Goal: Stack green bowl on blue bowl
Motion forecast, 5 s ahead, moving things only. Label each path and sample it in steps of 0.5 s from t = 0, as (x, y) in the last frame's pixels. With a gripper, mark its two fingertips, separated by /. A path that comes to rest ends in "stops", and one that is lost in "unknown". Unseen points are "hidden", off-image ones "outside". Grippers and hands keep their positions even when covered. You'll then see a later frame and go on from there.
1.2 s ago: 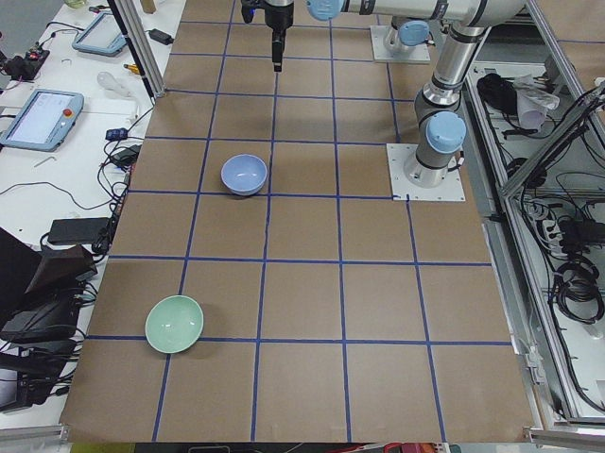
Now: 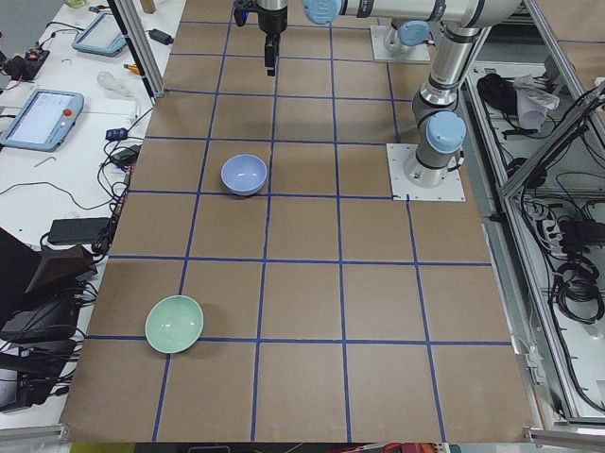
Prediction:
green bowl: (174, 324) (174, 324) (174, 324) (174, 324) (174, 324) (174, 324) (175, 324) (179, 328) (181, 321) (179, 305) (178, 288)
black two-finger gripper: (270, 76)/(273, 67) (248, 132)/(263, 117) (226, 188)/(253, 167) (198, 252)/(232, 236) (180, 304)/(220, 295) (183, 325)/(224, 322) (188, 330)/(223, 328) (198, 332)/(214, 331) (203, 324)/(209, 323) (203, 308)/(209, 307) (204, 290)/(210, 289)

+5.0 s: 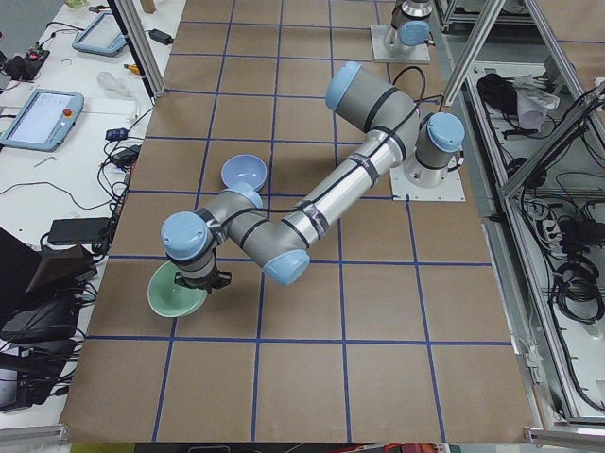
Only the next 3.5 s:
green bowl: (177, 290) (206, 219) (225, 182) (240, 158) (242, 165) (244, 171) stops
black two-finger gripper: (203, 292)/(209, 291) (231, 221)/(235, 220) (248, 184)/(253, 184) (259, 159)/(266, 161) (252, 159)/(269, 161) (246, 158)/(271, 161) (256, 125)/(275, 120) (266, 91)/(278, 80)

